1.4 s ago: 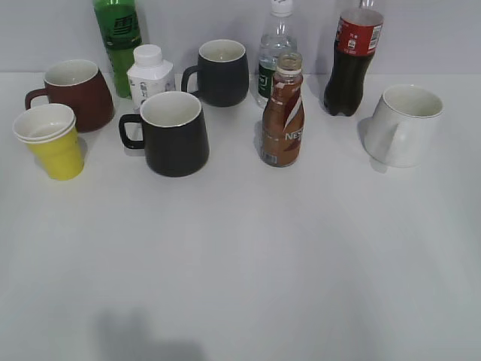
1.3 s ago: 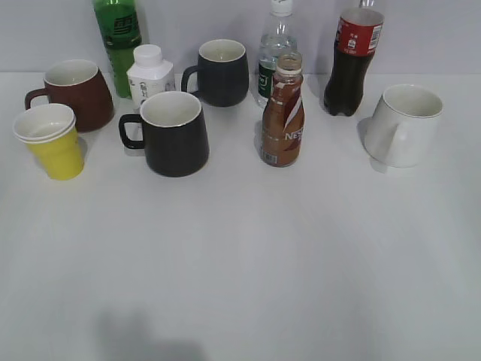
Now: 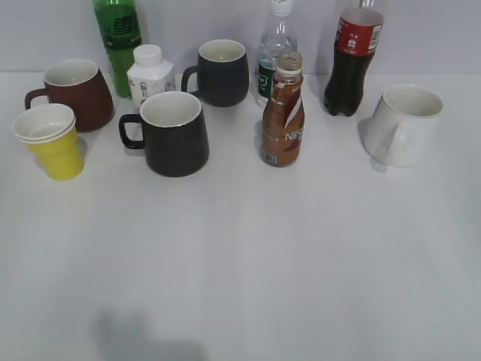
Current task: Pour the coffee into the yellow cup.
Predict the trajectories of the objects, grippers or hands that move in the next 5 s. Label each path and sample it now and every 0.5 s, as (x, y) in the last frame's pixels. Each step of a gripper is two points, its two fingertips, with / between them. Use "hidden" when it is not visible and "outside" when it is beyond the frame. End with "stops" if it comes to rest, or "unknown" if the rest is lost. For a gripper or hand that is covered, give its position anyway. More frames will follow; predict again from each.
yellow paper cup: (52, 141) (52, 141) (52, 141) (52, 141) (52, 141) (52, 141) (54, 139) (54, 135) (48, 141) (56, 157) (89, 177)
robot's left gripper: outside outside outside outside outside/(19, 182) (14, 165)/(59, 171) (43, 148)/(85, 153) (50, 136)/(89, 138) (52, 143)/(82, 145) (59, 161)/(88, 169) (104, 177)/(128, 191)
robot's right gripper: outside outside outside (408, 109)/(460, 99) (343, 126)/(388, 112) (329, 117)/(373, 104) (310, 126)/(350, 114) (295, 131)/(333, 120) (279, 144)/(316, 129) (261, 139)/(295, 125) (254, 128)/(285, 118)

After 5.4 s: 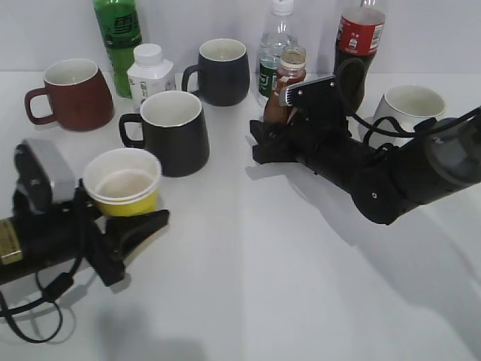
yellow paper cup: (125, 192) (180, 166) (191, 170) (196, 178) (201, 186) (203, 195) (205, 202) (206, 207) stops
brown Nescafe coffee bottle: (283, 106) (262, 74) (260, 102) (260, 108) (259, 113) (258, 115) (257, 116) stops
robot's left gripper: (144, 193)/(162, 215) (202, 166)/(219, 190) (206, 170)/(223, 193) (212, 177)/(228, 202) (214, 189)/(229, 215) (218, 198)/(231, 226) (219, 201)/(231, 230) (219, 209)/(230, 239) stops
robot's right gripper: (256, 127)/(284, 118) (240, 105)/(265, 80) (246, 124)/(258, 88) (251, 128)/(253, 89) (254, 128)/(251, 90) (255, 127)/(249, 90) (256, 127)/(248, 91) (256, 126)/(248, 91) (257, 126)/(248, 91) stops

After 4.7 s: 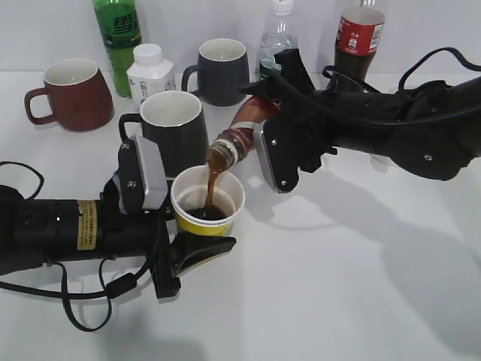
yellow paper cup: (207, 209) (207, 209) (207, 209) (207, 209) (207, 209) (199, 195) (173, 173) (127, 150) (70, 131) (42, 122) (58, 126)
brown Nescafe coffee bottle: (256, 119) (255, 119) (255, 119) (255, 118) (255, 117) (260, 105) (260, 77) (272, 56) (283, 49) (284, 54) (283, 56)
robot's left gripper: (219, 210)/(230, 240) (219, 210)/(230, 240) (219, 211)/(229, 241) (219, 211)/(229, 241) (219, 211)/(229, 241) (216, 195)/(230, 222) (204, 179)/(221, 202) (143, 153)/(168, 169) (79, 135)/(111, 143) (21, 123)/(55, 128) (60, 130)/(89, 136)
robot's right gripper: (258, 125)/(248, 90) (259, 123)/(249, 89) (260, 122)/(249, 89) (260, 122)/(248, 88) (261, 120)/(250, 86) (258, 122)/(252, 86) (240, 112)/(256, 77) (247, 85)/(276, 65) (256, 77)/(287, 62) (256, 89)/(286, 74) (256, 89)/(286, 74)

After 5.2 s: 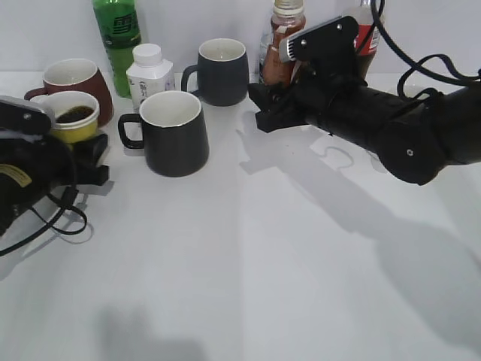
brown Nescafe coffee bottle: (283, 56) (284, 57) (282, 73) (274, 111) stops
robot's left gripper: (76, 134)/(103, 140) (80, 139)/(108, 145) (74, 147)/(111, 154) (52, 156)/(92, 162) (39, 176)/(79, 179) (4, 190)/(48, 184) outside outside stops
robot's right gripper: (256, 90)/(285, 75) (258, 90)/(288, 76) (254, 105)/(283, 92) (248, 132)/(274, 118) (247, 138)/(282, 122) (269, 154)/(306, 139) (312, 179)/(350, 165) (442, 241)/outside outside outside outside

